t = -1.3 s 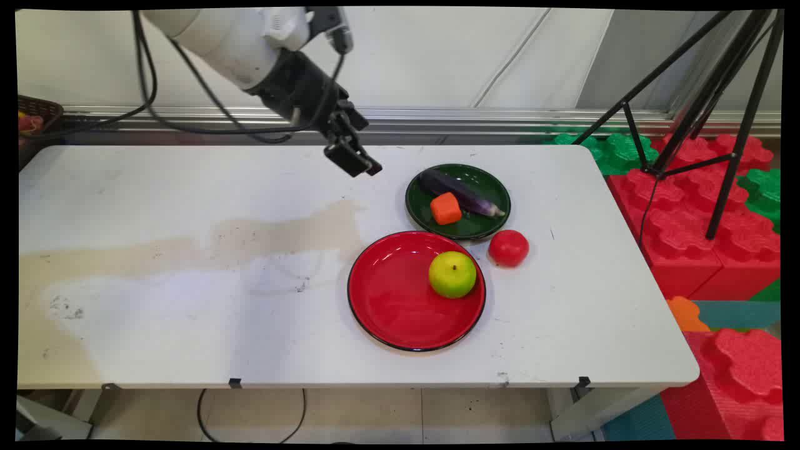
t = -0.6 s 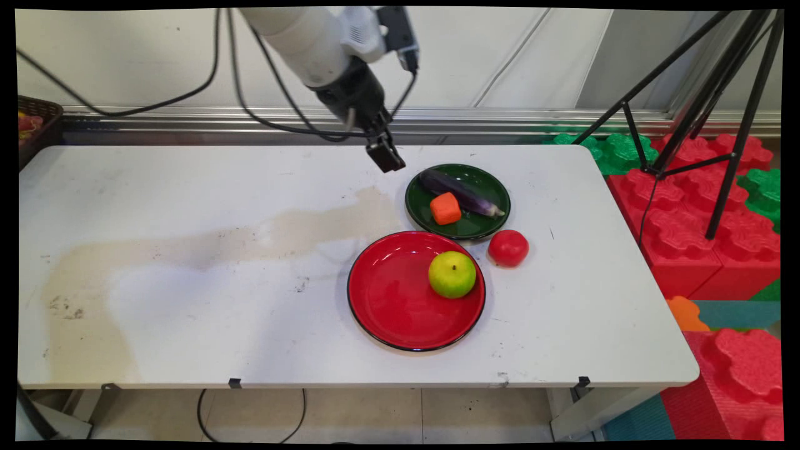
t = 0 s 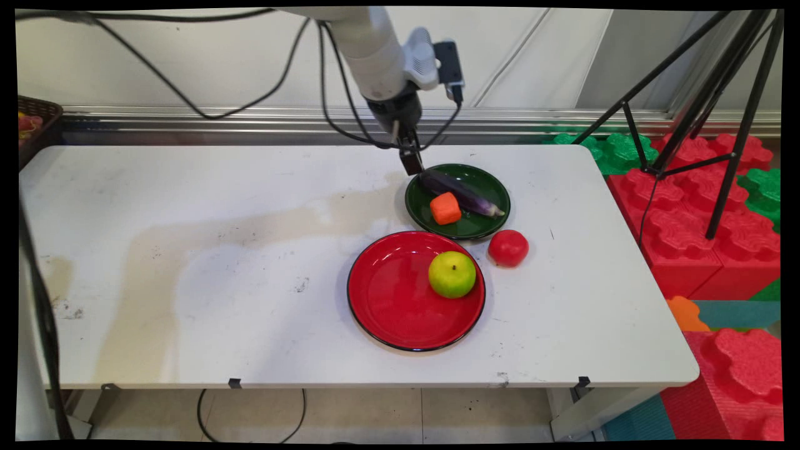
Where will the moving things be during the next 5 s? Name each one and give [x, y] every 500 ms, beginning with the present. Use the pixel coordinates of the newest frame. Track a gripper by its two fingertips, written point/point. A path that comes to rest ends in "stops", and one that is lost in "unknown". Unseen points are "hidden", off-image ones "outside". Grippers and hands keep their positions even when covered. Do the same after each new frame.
purple eggplant: [459, 194] [459, 194] [459, 194] [460, 193] [462, 191] [462, 182] [453, 159] [407, 155] [362, 150] [330, 154] [325, 173]
orange carrot piece: [445, 209] [445, 209] [445, 209] [447, 208] [454, 208] [461, 212] stops
robot gripper: [415, 174]/[408, 132] [424, 184]/[420, 146] [428, 192]/[431, 159] [431, 195]/[438, 169] [432, 193]/[441, 173] [430, 185]/[438, 168] [419, 162]/[427, 146] [372, 158]/[382, 141] [326, 154]/[338, 137] [295, 157]/[309, 139] [293, 173]/[308, 156]

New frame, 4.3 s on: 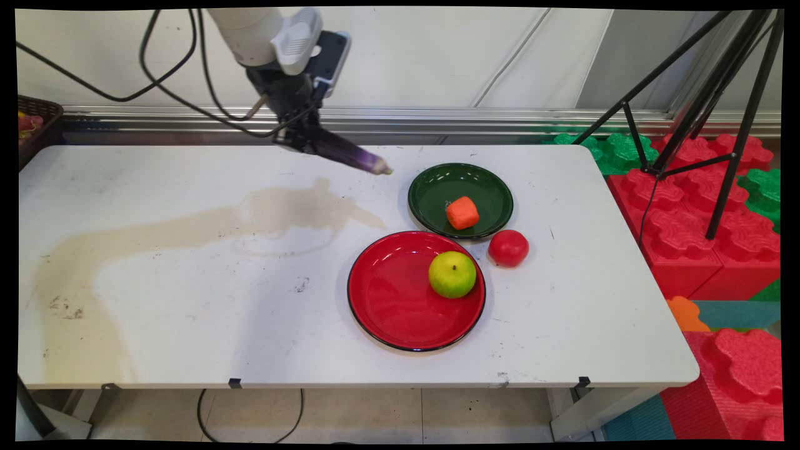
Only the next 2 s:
purple eggplant: [331, 148] [326, 166] [321, 185] [330, 195] [339, 206]
robot gripper: [295, 151]/[309, 134] [294, 167]/[308, 151] [292, 184]/[308, 167] [301, 197]/[316, 179] [310, 210]/[324, 191]

